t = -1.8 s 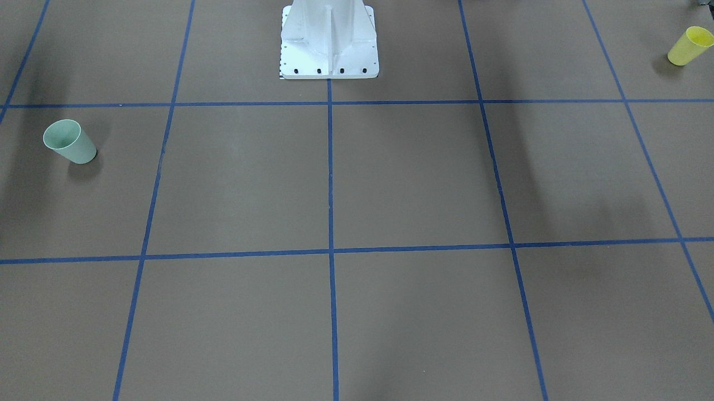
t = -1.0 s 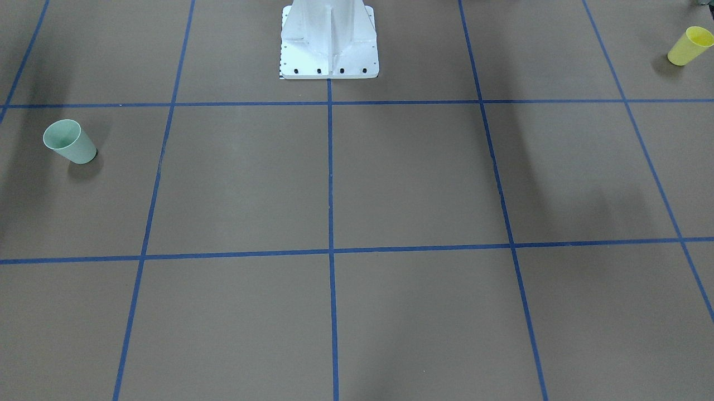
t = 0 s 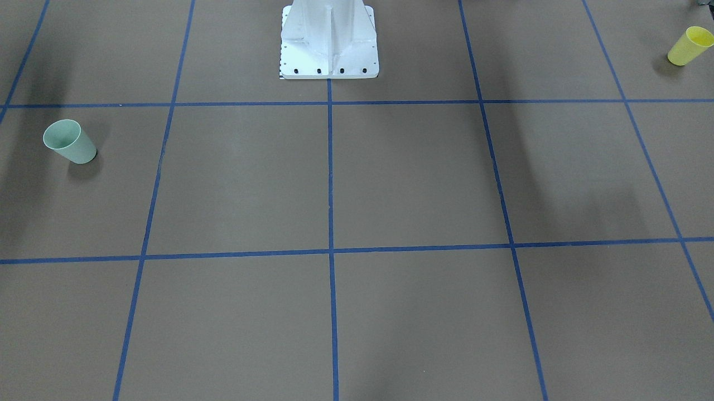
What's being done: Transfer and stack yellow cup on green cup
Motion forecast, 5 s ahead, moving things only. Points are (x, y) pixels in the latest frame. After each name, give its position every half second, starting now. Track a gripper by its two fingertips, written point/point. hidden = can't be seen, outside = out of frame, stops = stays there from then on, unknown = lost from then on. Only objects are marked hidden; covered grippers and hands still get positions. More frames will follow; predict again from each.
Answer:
robot's left gripper: outside outside/(712, 118) (712, 106)/(702, 136) (702, 100)/(705, 132) (693, 72)/(707, 102) (690, 47)/(711, 73) (669, 52)/(692, 73) (669, 50)/(692, 70) (674, 44)/(697, 64) (679, 43)/(696, 57) (698, 31)/outside

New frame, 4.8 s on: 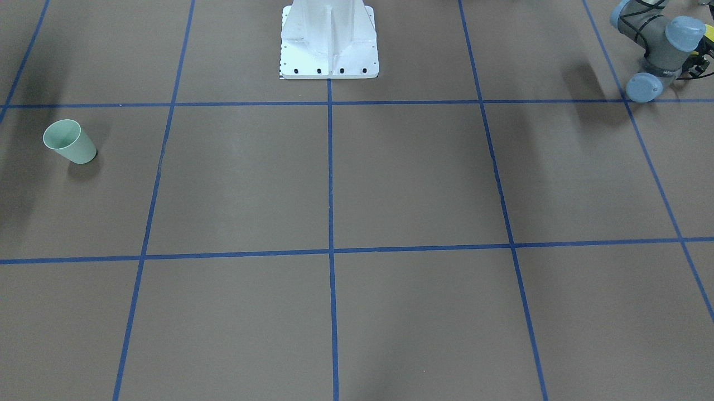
yellow cup: (696, 43) hidden hidden hidden hidden hidden (456, 233) (347, 201) (321, 188) (295, 174) (287, 160)
robot's left gripper: (686, 38)/(703, 52) outside outside outside outside (627, 261)/(599, 277) (461, 249)/(427, 243) (348, 223)/(319, 207) (310, 206)/(293, 185) (303, 196)/(288, 174) (292, 181)/(278, 159)
robot's right gripper: outside outside outside outside outside outside (10, 182)/outside (95, 174)/(54, 189) (202, 159)/(162, 172) (257, 153)/(217, 166) (268, 152)/(228, 163)

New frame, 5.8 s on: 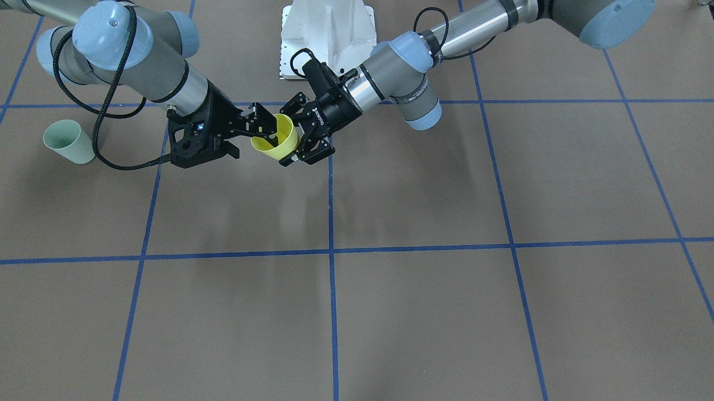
yellow cup: (277, 136) (275, 134) (274, 133) (252, 135) (222, 138) (144, 139) (49, 134) (40, 117) (42, 113) (49, 118) (56, 126)
robot's right gripper: (279, 146)/(241, 158) (276, 148)/(247, 157) (270, 149)/(256, 154) (266, 149)/(262, 150) (238, 150)/(236, 151) (141, 156)/(139, 156) (25, 140)/(22, 140) (25, 122)/(22, 122) (38, 120)/(36, 120) (40, 123)/(37, 123) (43, 128)/(40, 128)

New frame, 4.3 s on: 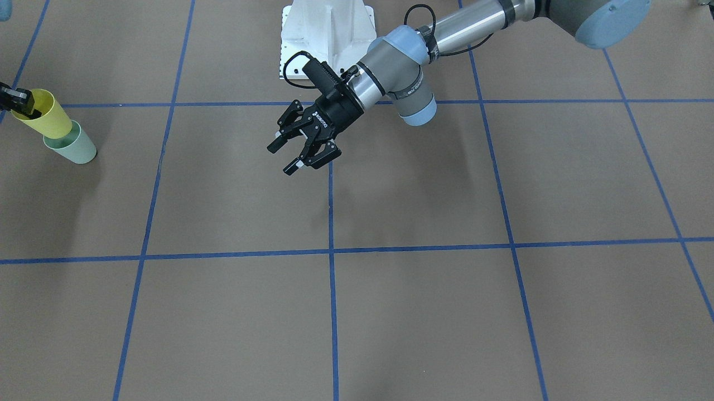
yellow cup: (46, 115) (52, 122) (59, 130) (65, 136) stops
robot's left gripper: (286, 171)/(271, 151) (286, 172)/(271, 151) (286, 171)/(271, 151) (286, 171)/(270, 150) (309, 187)/(292, 168) (464, 250)/(427, 229) (598, 278)/(554, 266) (702, 264)/(659, 258) outside outside outside/(712, 126)
robot's right gripper: (39, 122)/(37, 122) (41, 126)/(39, 126) (44, 129)/(41, 128) (52, 129)/(28, 127) (25, 133)/outside outside outside outside outside outside outside

